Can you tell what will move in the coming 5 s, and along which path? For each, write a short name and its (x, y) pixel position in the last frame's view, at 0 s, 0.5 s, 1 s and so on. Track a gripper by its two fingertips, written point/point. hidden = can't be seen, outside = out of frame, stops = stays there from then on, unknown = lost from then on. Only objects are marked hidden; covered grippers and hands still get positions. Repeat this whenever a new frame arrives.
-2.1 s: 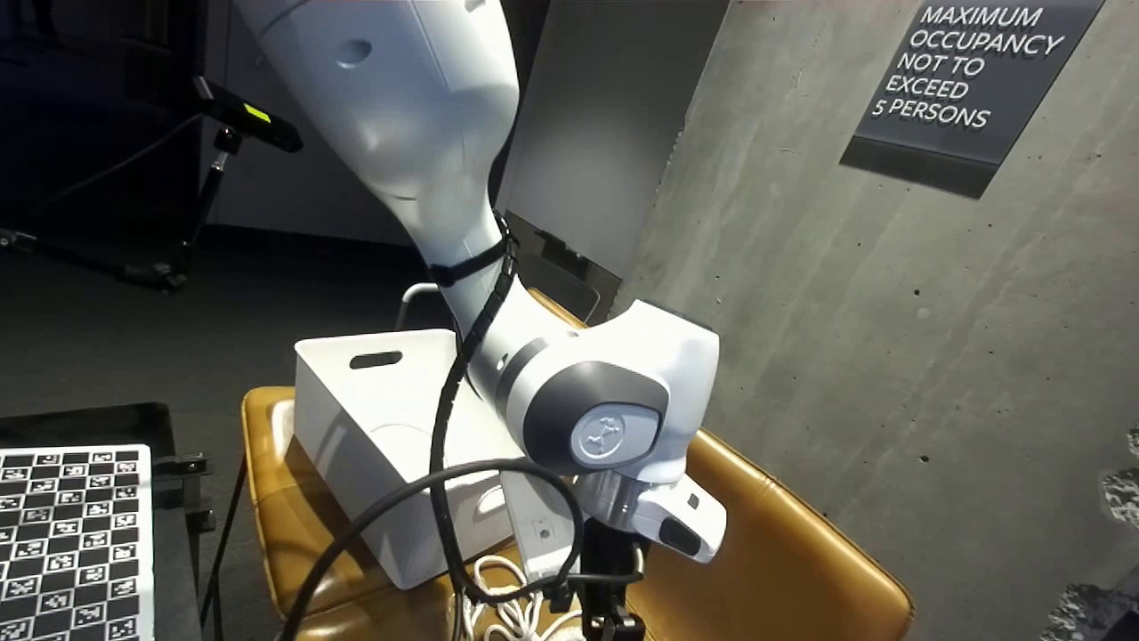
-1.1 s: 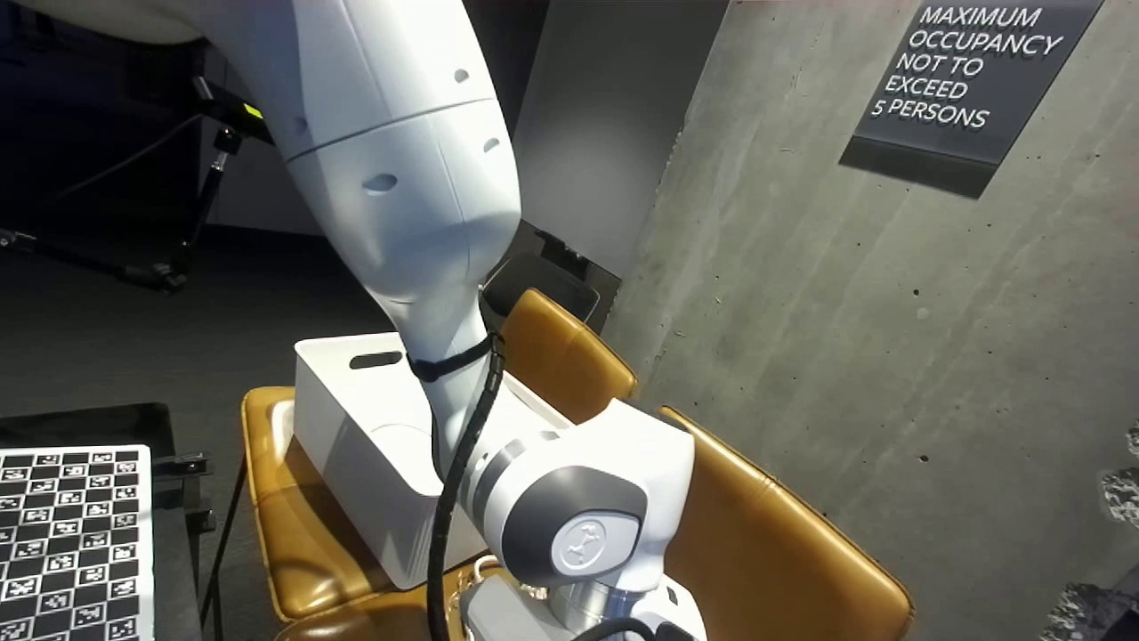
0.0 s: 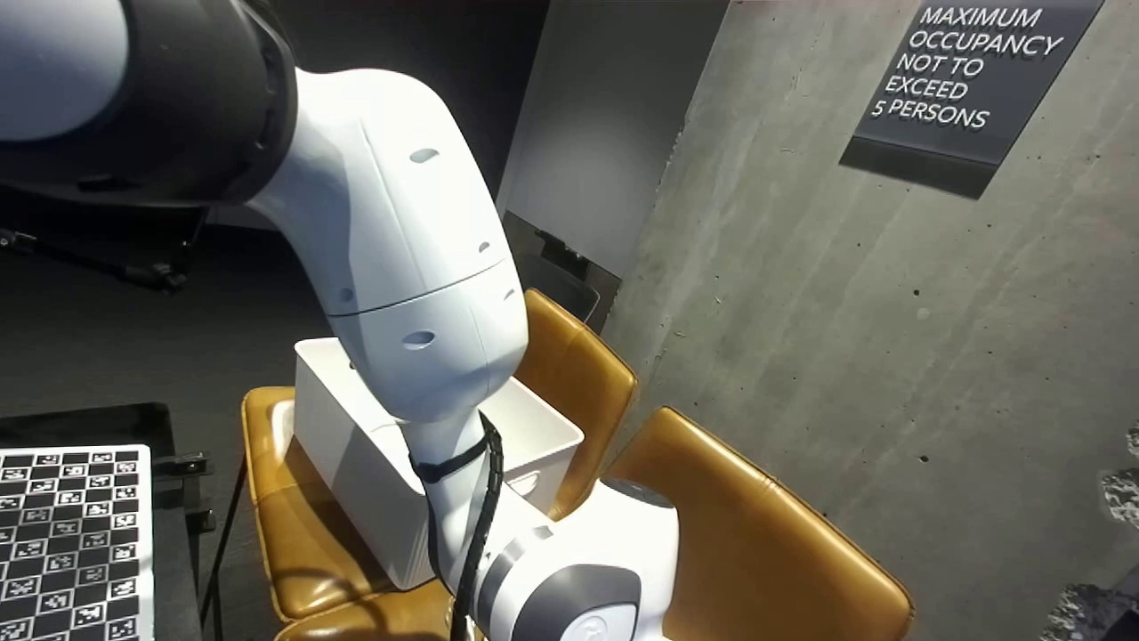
thick white braided rope: hidden hidden hidden hidden (560, 472) (549, 354) (535, 358) (498, 348) (461, 347) (446, 380) (448, 411)
gripper: outside outside outside (567, 613)/(563, 609) (595, 409)/(592, 407) (584, 242)/(580, 241) (559, 265)/(556, 264) (498, 248)/(496, 247) (456, 261)/(453, 261) (467, 321)/(465, 320) (464, 345)/(458, 341)

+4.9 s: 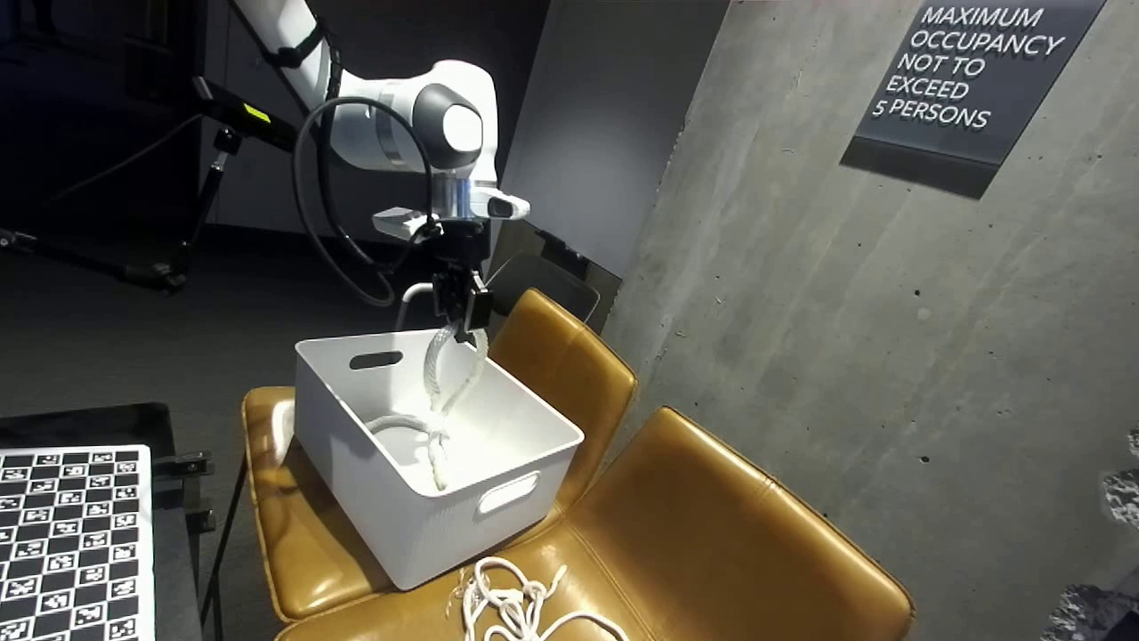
thick white braided rope: (450, 395) (444, 455) (443, 459) (443, 459) (443, 459) (443, 459) (443, 459) (443, 459) (443, 459) (443, 459) hidden
gripper: (465, 345)/(462, 344) (466, 347)/(449, 333) (539, 417)/(508, 378) (598, 574)/(563, 499) (642, 609)/(603, 531) (654, 572)/(618, 508) (648, 592)/(618, 530) (618, 638)/(597, 572) outside/(587, 624) outside/(592, 639) outside

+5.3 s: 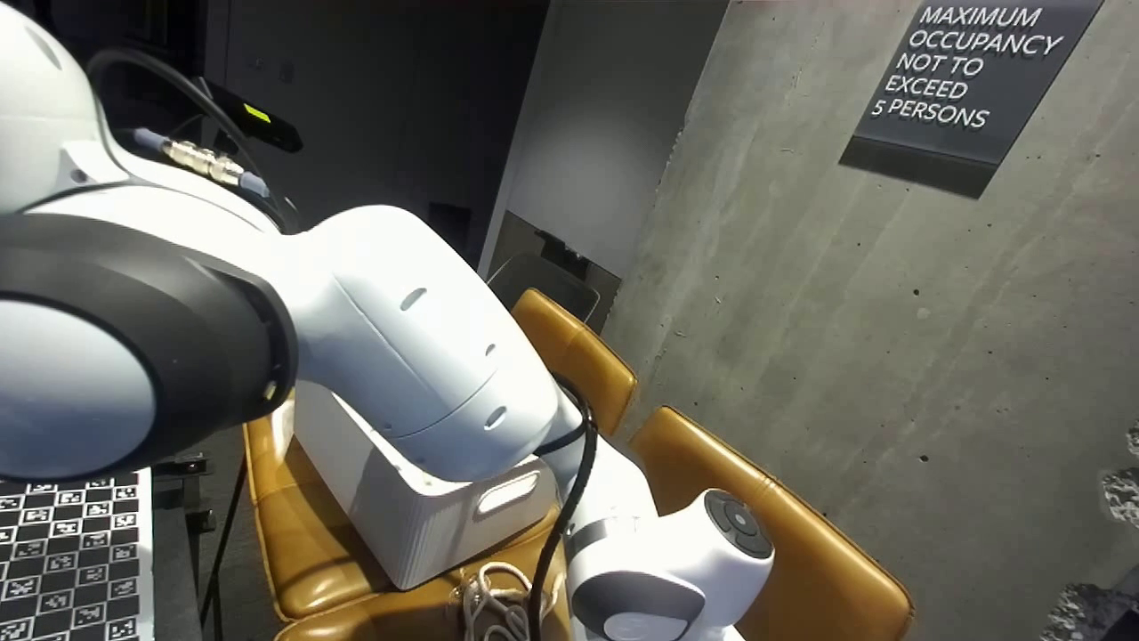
long thin white cord: (529, 611) (535, 614) (543, 613) (552, 583) (526, 519) (490, 458) (474, 447) (476, 468) (478, 489) (479, 500) (479, 500)
gripper: outside outside (636, 611)/(636, 611) (616, 463)/(616, 463) (546, 326)/(546, 326) (453, 209)/(453, 209) (410, 169)/(410, 169) (419, 179)/(419, 179) (418, 213)/(414, 210) (442, 255)/(427, 235) (487, 353)/(471, 310)

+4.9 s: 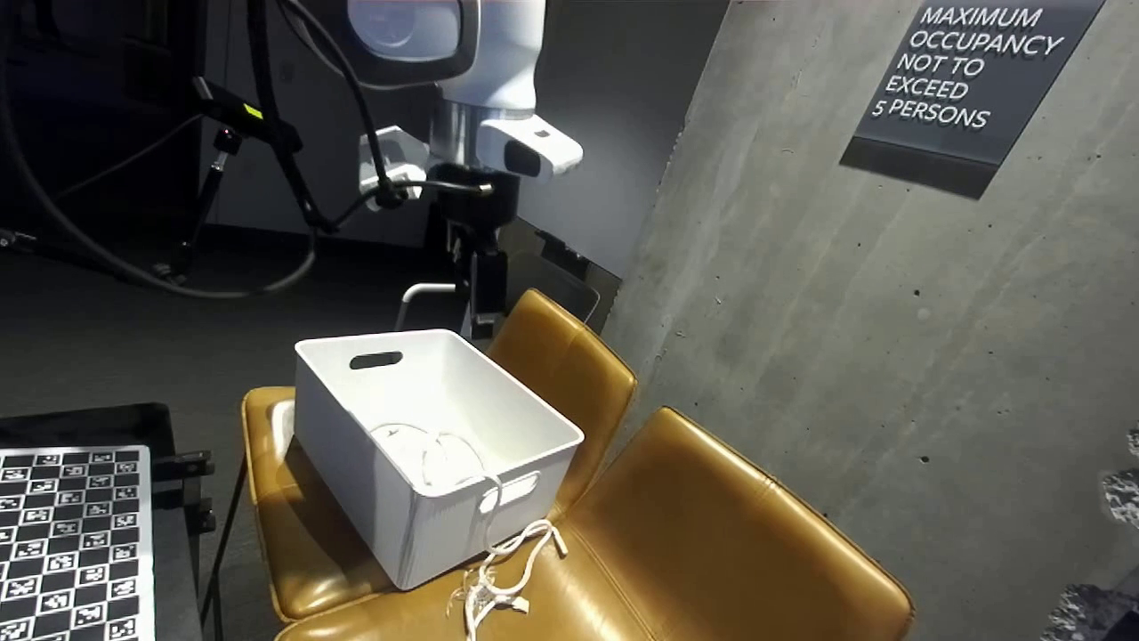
gripper: (482, 337)/(465, 295) (490, 454)/(481, 400) (497, 531)/(493, 466) (530, 565)/(524, 495) (554, 573)/(550, 503) (535, 577)/(542, 510) (516, 551)/(530, 491) (509, 552)/(533, 496) (512, 550)/(547, 497) (506, 513)/(544, 466) (484, 495)/(524, 452)

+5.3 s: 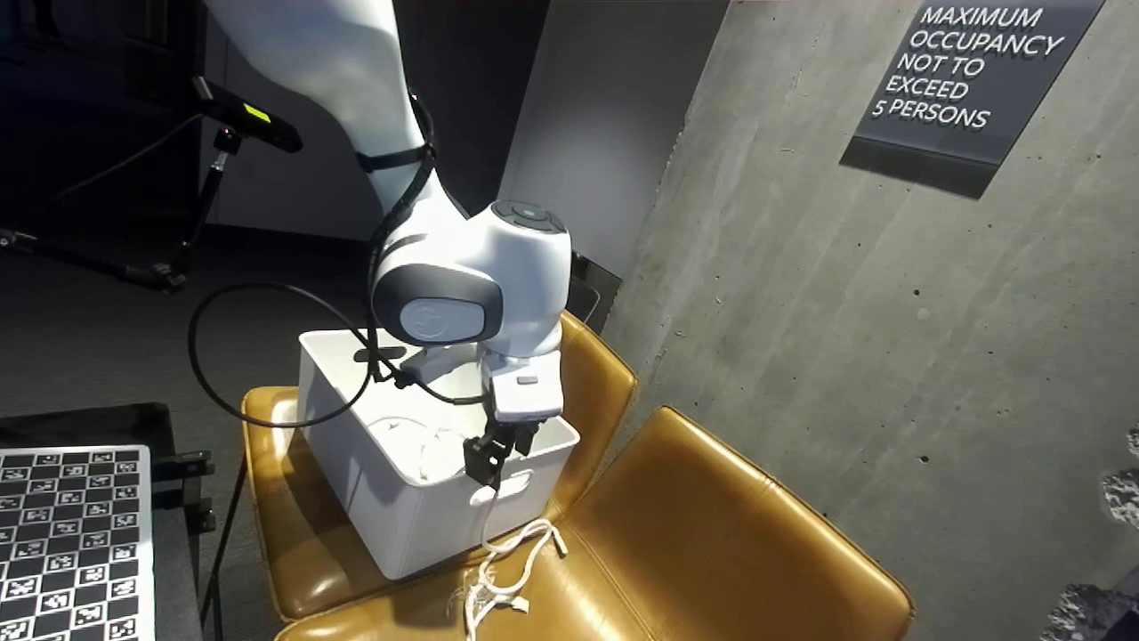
long thin white cord: (475, 497) (477, 496) (479, 495) (464, 461) (450, 427) (436, 396) (434, 408) (444, 441) (457, 459) stops
gripper: (492, 486)/(520, 455) (506, 468)/(513, 461) (511, 461)/(514, 457) (491, 346)/(494, 343) (425, 242)/(427, 239) (398, 252)/(399, 249) (398, 284)/(400, 280) (410, 295)/(414, 285) (431, 326)/(444, 292) (488, 400)/(507, 347) (512, 475)/(535, 416)

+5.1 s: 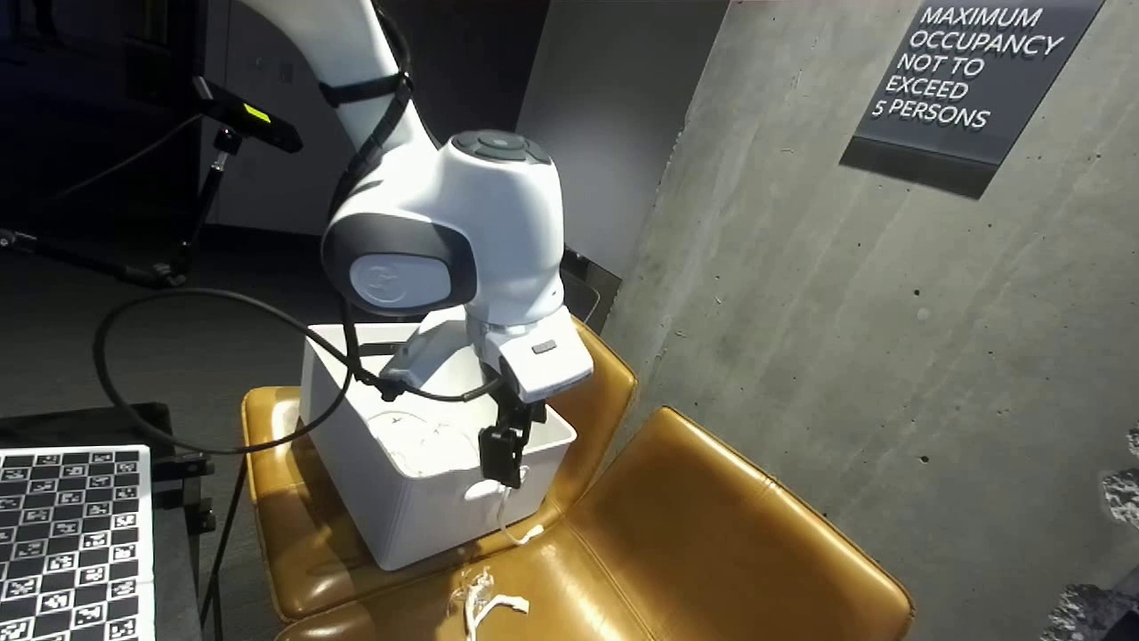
long thin white cord: (457, 459) (457, 459) (457, 459) (457, 459) (457, 459) (457, 459) (459, 458) (462, 456) (465, 453) (456, 431) (447, 413)
gripper: (512, 483)/(535, 424) (524, 508)/(547, 449) (533, 521)/(558, 462) (519, 509)/(552, 457) (511, 508)/(548, 458) (497, 505)/(536, 458) (496, 504)/(517, 479) (507, 494)/(508, 492) (524, 451)/(525, 449) (478, 347)/(479, 345) (454, 335)/(455, 333)

